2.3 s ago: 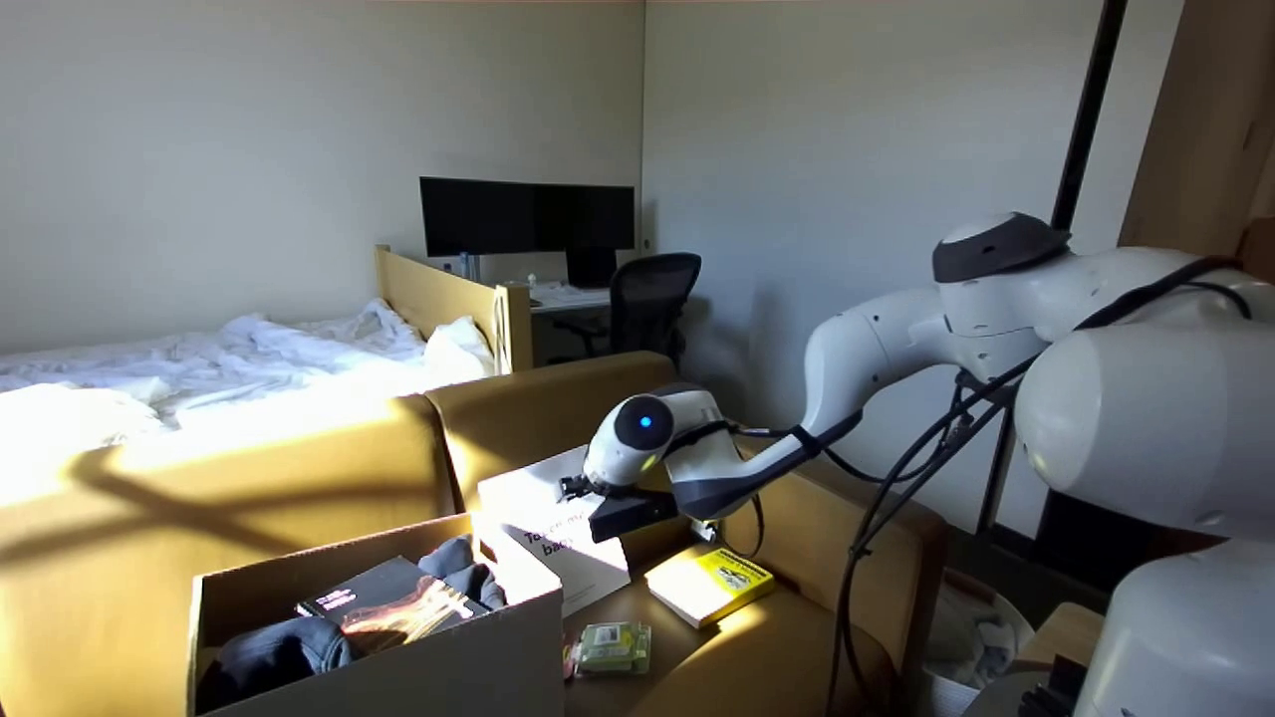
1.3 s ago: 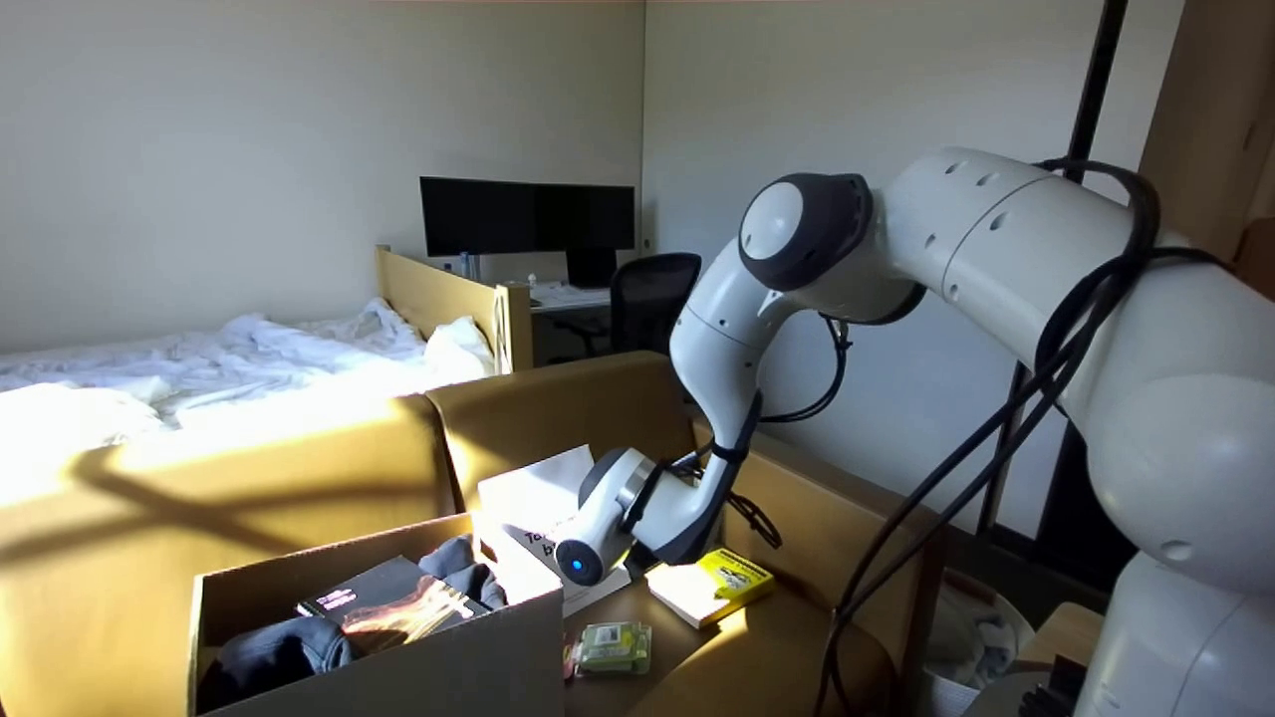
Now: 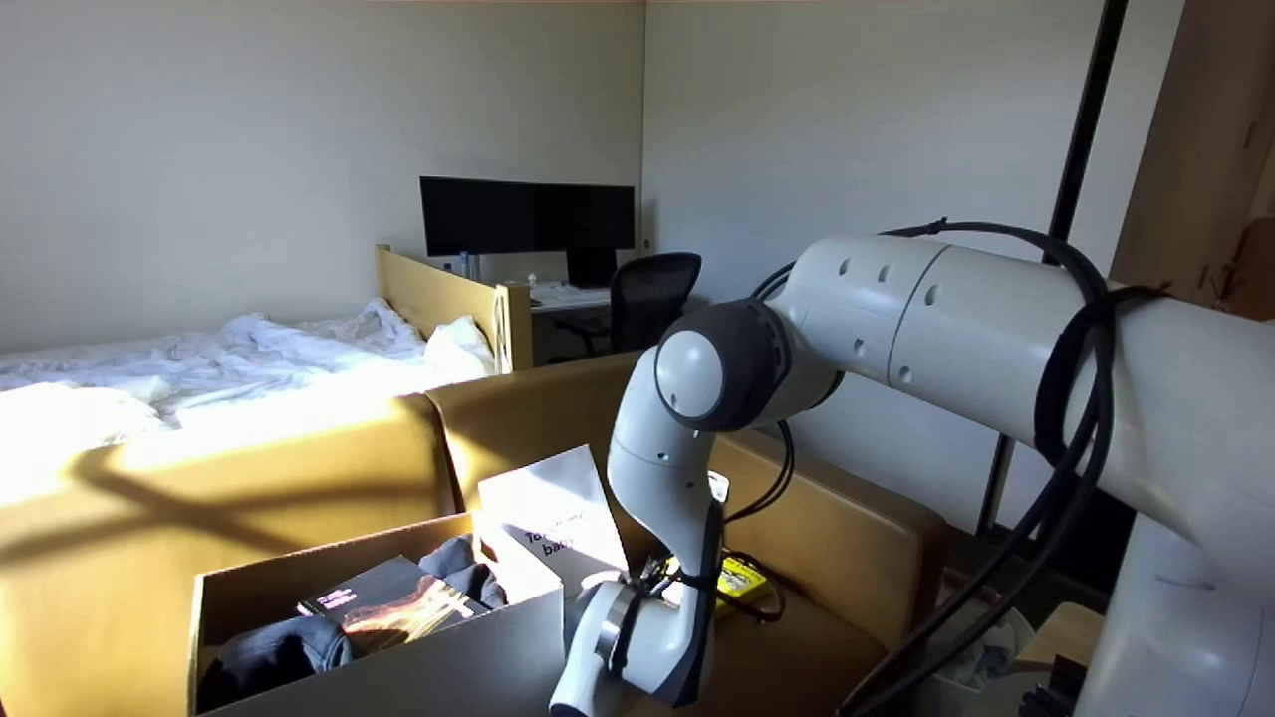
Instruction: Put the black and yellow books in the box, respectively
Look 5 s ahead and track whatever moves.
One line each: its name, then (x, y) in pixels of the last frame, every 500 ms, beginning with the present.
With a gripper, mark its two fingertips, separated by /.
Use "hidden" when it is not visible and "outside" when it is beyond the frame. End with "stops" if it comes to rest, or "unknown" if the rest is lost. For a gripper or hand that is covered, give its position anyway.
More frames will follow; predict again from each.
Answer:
yellow book: (709, 584) (709, 584) (709, 584) (709, 584) (709, 584) (709, 584) hidden hidden (699, 562) (690, 523) (695, 476)
gripper: (671, 536)/(658, 573) (694, 571)/(690, 616) (683, 565)/(691, 612) (678, 570)/(691, 616) (700, 563)/(703, 610) (737, 539)/(729, 582) (741, 530)/(727, 559) (728, 540)/(719, 553) (709, 537)/(701, 549) (696, 548)/(686, 557) (695, 505)/(682, 512)

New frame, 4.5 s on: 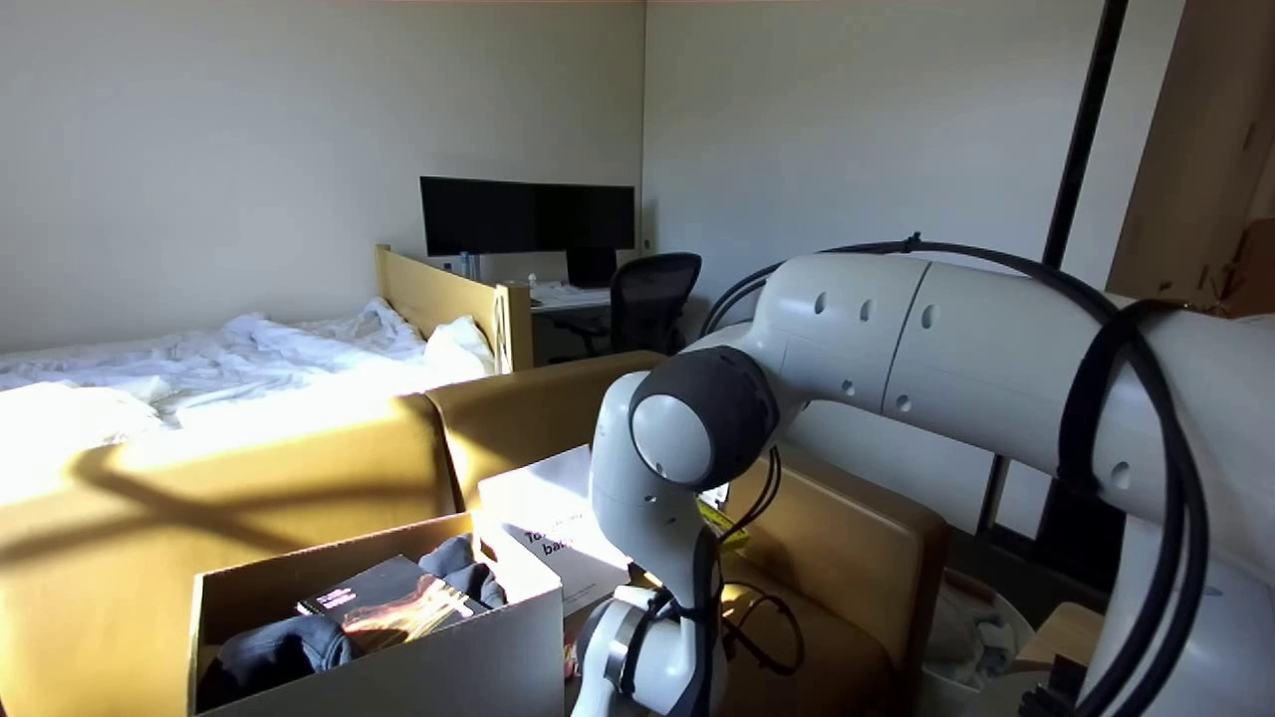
yellow book: (689, 526) (695, 479) (718, 622) (691, 619) (691, 619) (691, 619) (691, 619) (691, 619) (691, 619) (691, 619) hidden
gripper: (696, 548)/(687, 558) (695, 509)/(683, 516) (679, 431)/(665, 439) (621, 389)/(608, 398) (634, 420)/(617, 442) (645, 480)/(620, 519) (609, 536)/(588, 581) (632, 590)/(605, 631) (670, 581)/(640, 613) (718, 514)/(693, 547) (719, 507)/(695, 541)

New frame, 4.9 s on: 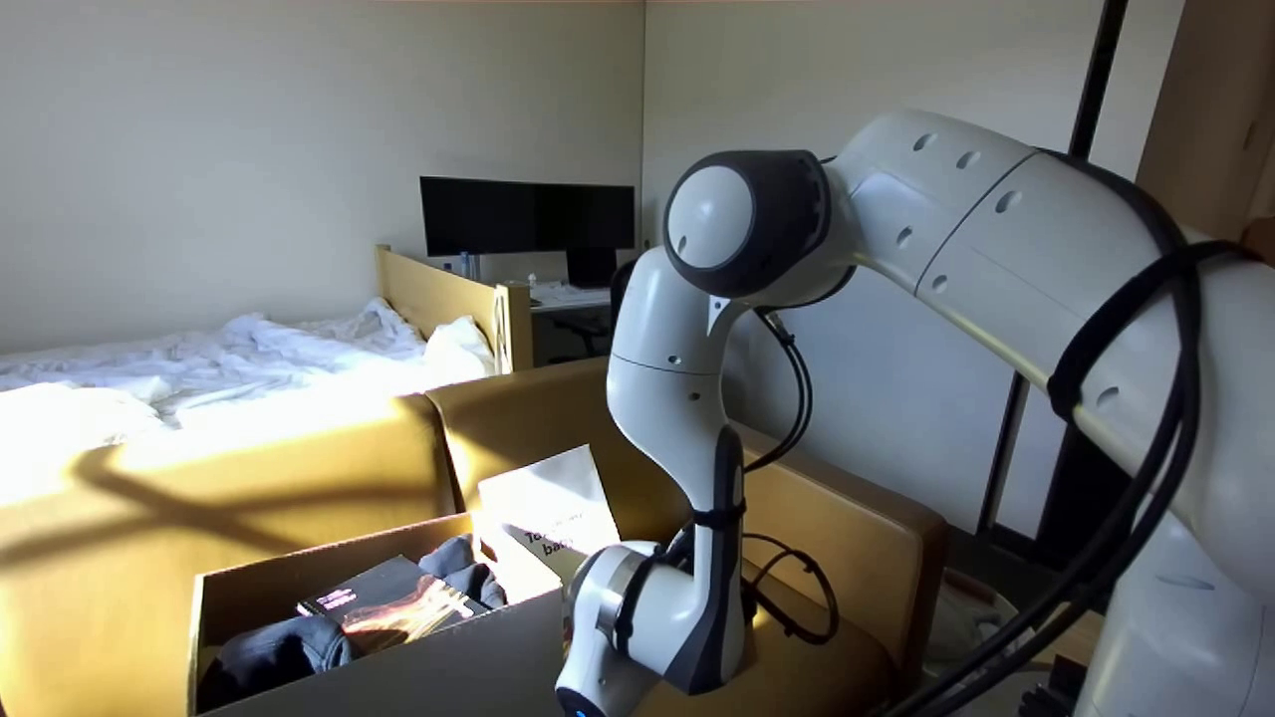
yellow book: hidden hidden hidden (691, 619) (691, 619) (691, 619) (693, 617) (702, 605) (705, 602) (713, 594) (723, 585)
gripper: (720, 506)/(696, 540) (712, 520)/(696, 561) (694, 530)/(677, 574) (654, 584)/(640, 636) (653, 602)/(650, 658) (654, 606)/(649, 661) (659, 609)/(652, 662) (687, 600)/(673, 650) (695, 602)/(678, 650) (704, 595)/(694, 623) (715, 587)/(709, 607)

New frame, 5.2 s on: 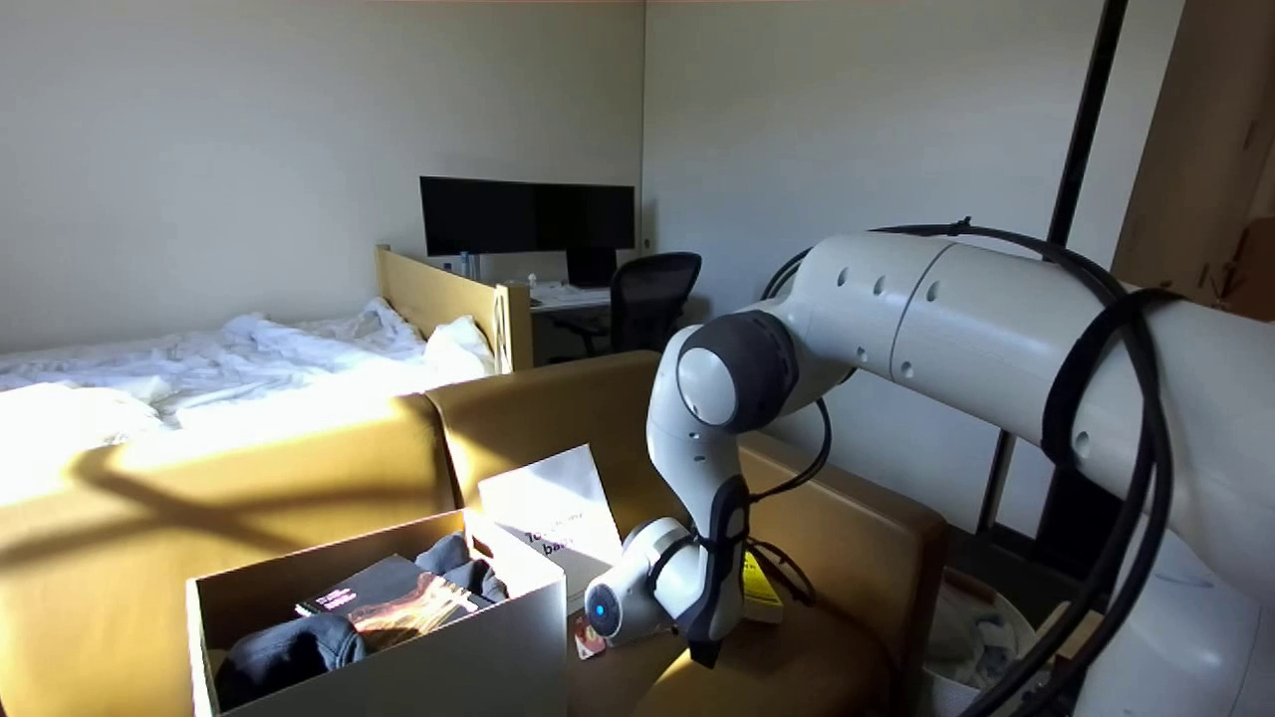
yellow book: (727, 582) (742, 549) (757, 495) (735, 449) (667, 432) (600, 415) (482, 418) (486, 502) (438, 541) (423, 573) (415, 591)
gripper: (724, 581)/(717, 599) (760, 563)/(753, 579) (750, 510)/(747, 529) (754, 445)/(753, 466) (749, 439)/(749, 459) (607, 428)/(614, 452) (482, 440)/(492, 462) (492, 514)/(499, 537) (425, 559)/(433, 583) (418, 555)/(429, 588) (398, 488)/(418, 545)

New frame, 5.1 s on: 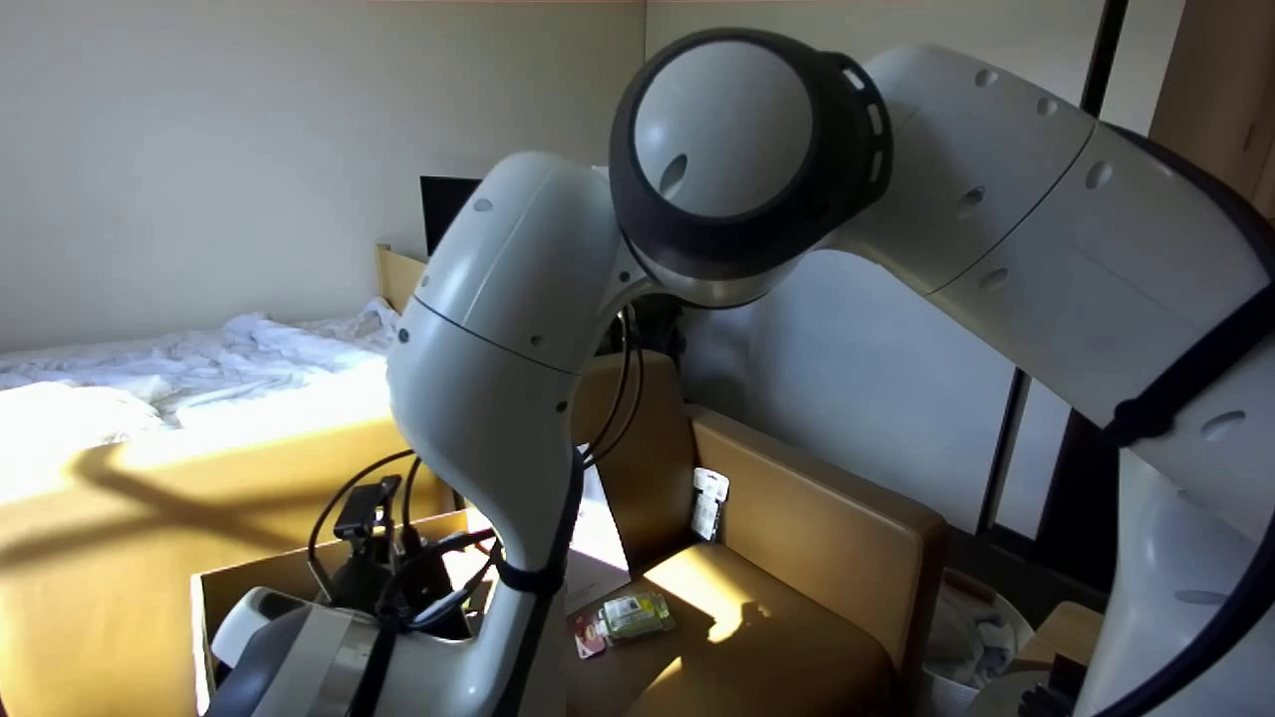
gripper: (391, 478)/(411, 535) (351, 402)/(378, 465) (479, 449)/(495, 500) (512, 483)/(522, 505) (498, 574)/(498, 575) (478, 592)/(478, 593) (401, 567)/(401, 568) (343, 529)/(344, 530) (445, 402)/(445, 403) (637, 351)/(636, 358) (735, 272)/(716, 303)

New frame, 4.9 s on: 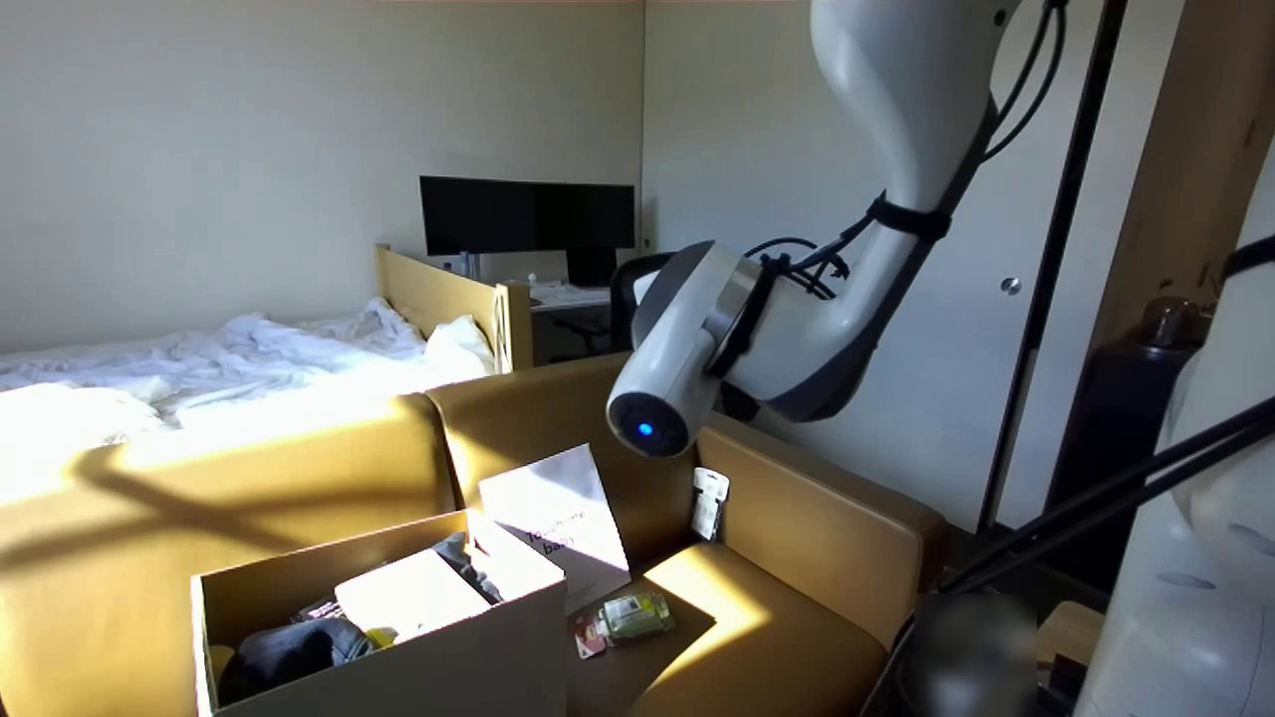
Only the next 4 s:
gripper: (725, 277)/(709, 306) (790, 267)/(751, 303) (784, 280)/(748, 317) (669, 369)/(634, 407) (637, 324)/(594, 353) (630, 440)/(586, 470) (634, 462)/(589, 491) (714, 519)/(673, 543) (793, 662)/(751, 706)

